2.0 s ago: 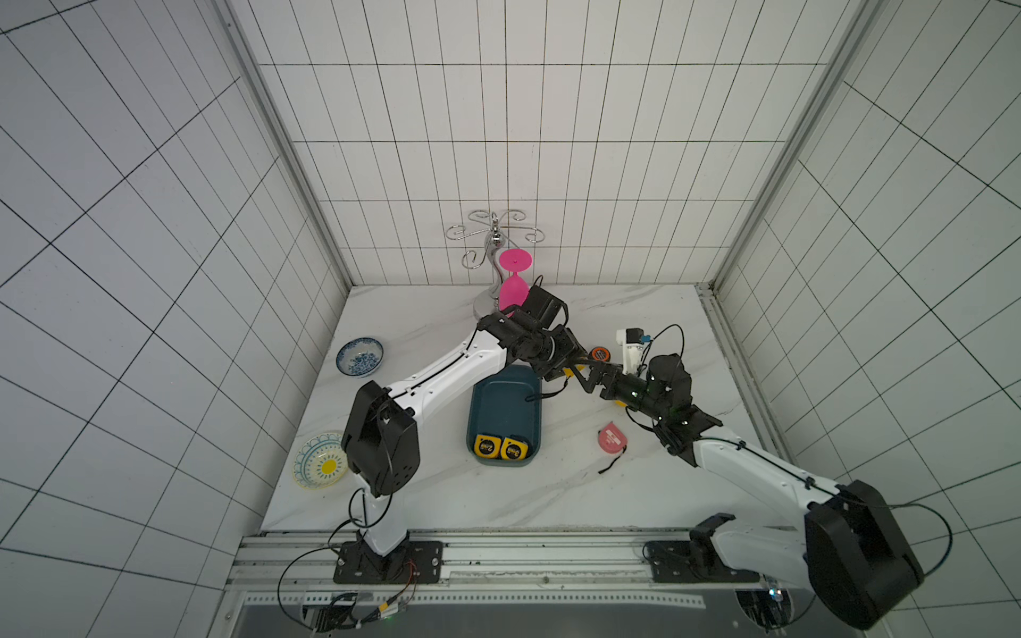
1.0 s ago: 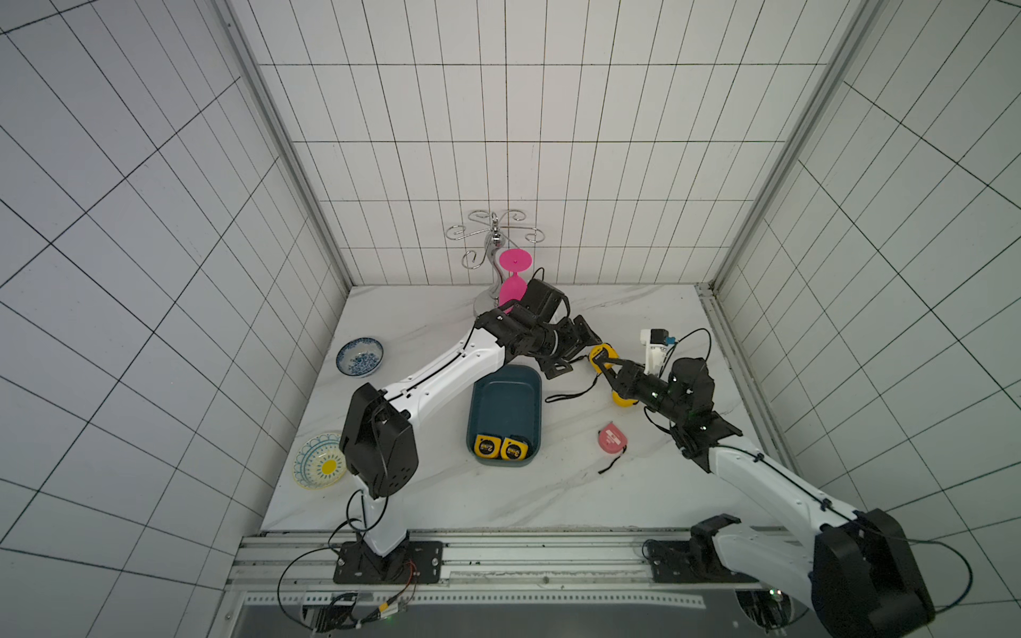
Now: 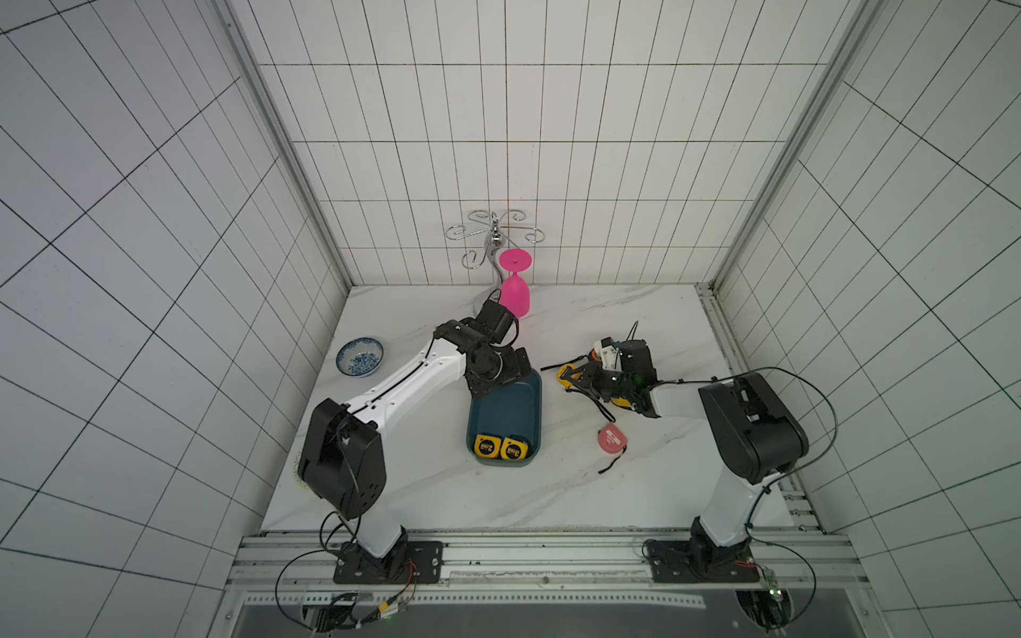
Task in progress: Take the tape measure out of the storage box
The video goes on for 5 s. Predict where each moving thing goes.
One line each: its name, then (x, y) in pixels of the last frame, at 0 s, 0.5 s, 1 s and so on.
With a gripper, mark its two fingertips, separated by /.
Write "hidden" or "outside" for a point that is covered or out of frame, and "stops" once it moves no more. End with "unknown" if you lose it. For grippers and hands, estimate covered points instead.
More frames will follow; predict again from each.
robot's left gripper: (494, 391)/(530, 376) (483, 406)/(520, 395) (477, 417)/(514, 415) (476, 435)/(507, 438) (477, 442)/(504, 445) (475, 446)/(501, 450) (475, 445)/(501, 450) (477, 434)/(505, 439) (472, 440)/(501, 444) stops
robot's right gripper: (566, 375)/(570, 379) (565, 384)/(574, 392) (571, 383)/(592, 397) (577, 384)/(601, 399) (583, 381)/(607, 398) stops

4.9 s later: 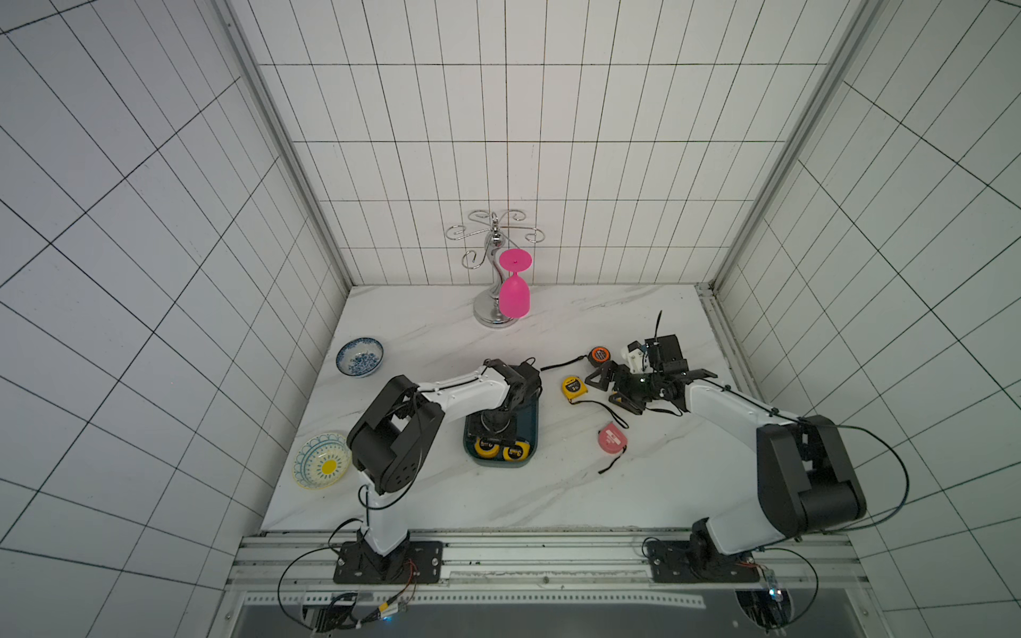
yellow tape measure: (487, 447) (487, 436) (506, 399) (533, 374) (555, 366) (565, 365) (566, 367) (565, 371) (570, 386) (568, 412) (568, 423)
robot's left gripper: (476, 443)/(500, 446) (473, 432)/(497, 434) (483, 402)/(509, 400) (528, 372)/(551, 362) (545, 366)/(567, 354) (556, 366)/(576, 352) (557, 368)/(578, 355) (554, 371)/(574, 357) (510, 369)/(543, 347) (485, 403)/(521, 387) (476, 419)/(514, 408)
robot's right gripper: (586, 380)/(610, 399) (587, 376)/(610, 394) (580, 378)/(603, 392) (573, 383)/(594, 393) (568, 365)/(586, 370) (563, 365)/(577, 368) (564, 365)/(569, 366) (563, 369)/(568, 370) (567, 388)/(572, 392) (565, 415)/(571, 420) (567, 424)/(578, 433)

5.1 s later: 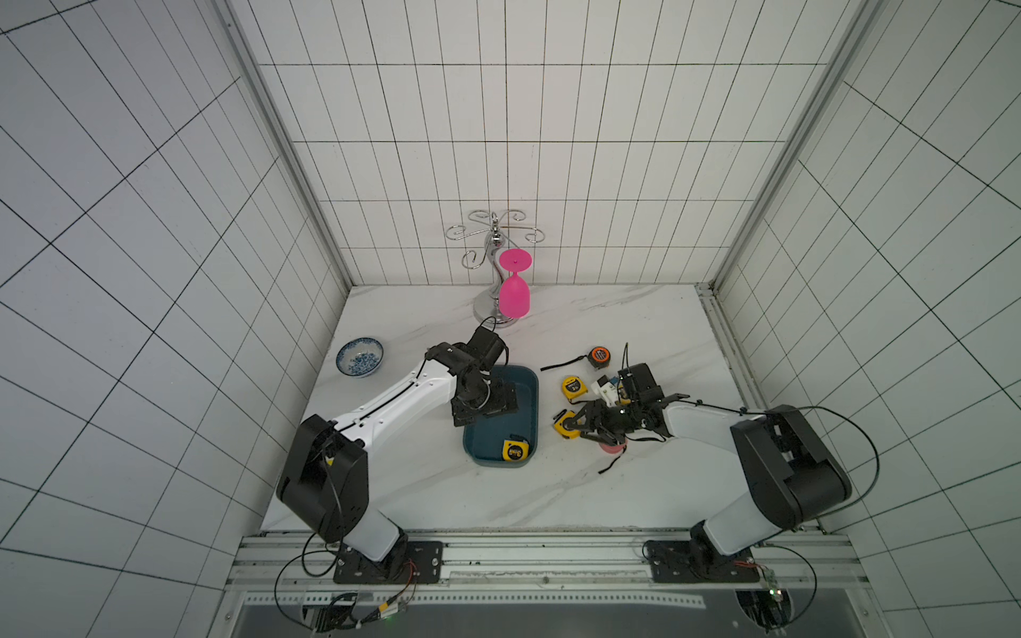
yellow tape measure: (515, 450) (515, 450) (514, 450) (511, 449) (506, 447) (506, 448) (506, 448) (503, 448) (504, 430) (525, 386) (555, 369)
robot's left gripper: (477, 421)/(516, 411) (485, 432)/(523, 433) (490, 443)/(525, 454) (487, 445)/(521, 457) (481, 439)/(515, 448) (488, 441)/(523, 446) (489, 450)/(522, 449) (492, 449)/(515, 447) (489, 440)/(512, 435) (515, 388)/(537, 378) (546, 372)/(567, 358)
robot's right gripper: (568, 425)/(580, 435) (572, 421)/(596, 434) (577, 412)/(604, 427) (578, 404)/(605, 419) (579, 402)/(605, 417) (581, 401)/(607, 416) (581, 400)/(608, 415) (581, 398)/(607, 413) (580, 398)/(606, 411) (568, 397)/(593, 404) (571, 380)/(594, 383)

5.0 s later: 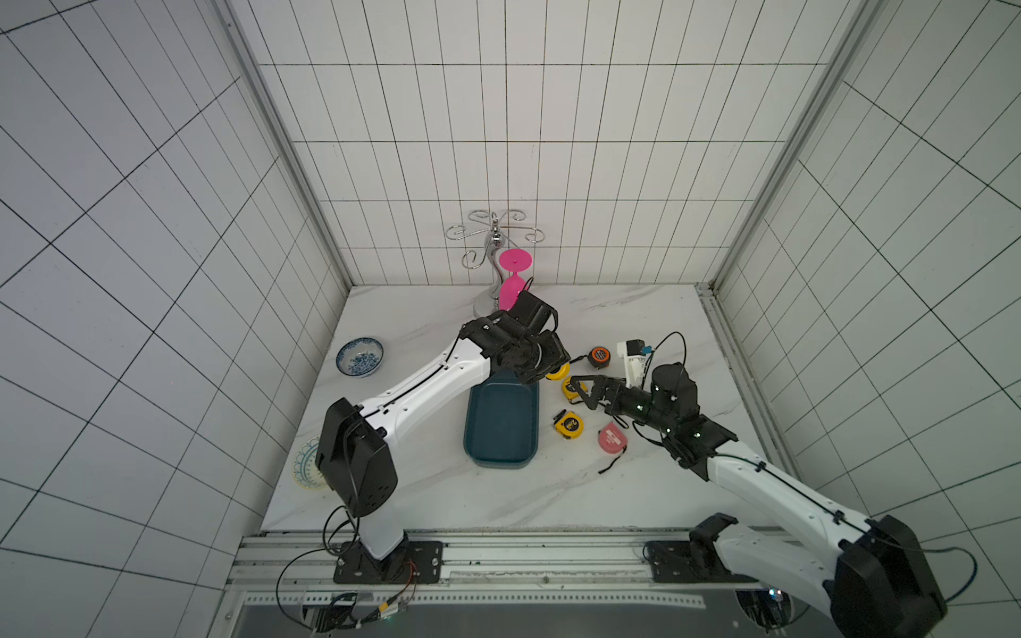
yellow tape measure: (557, 368) (570, 364) (583, 362) (594, 359) (651, 370) (660, 392) (656, 401) (654, 410) stops
robot's left gripper: (548, 372)/(569, 358) (565, 371)/(585, 356) (571, 370)/(589, 354) (560, 372)/(589, 346) (514, 378)/(545, 357) (498, 390)/(530, 369) (493, 392)/(526, 372) (482, 392)/(515, 373) (435, 369)/(473, 355) (402, 354)/(440, 346) (388, 359)/(426, 352)
robot's right gripper: (571, 380)/(594, 381) (566, 368)/(588, 368) (571, 363)/(580, 363) (588, 360)/(594, 362) (646, 366)/(651, 373) (654, 387)/(660, 396) (648, 398)/(657, 412) (650, 402)/(666, 427) (660, 382)/(687, 406) (679, 362)/(716, 377) (682, 363)/(720, 375)

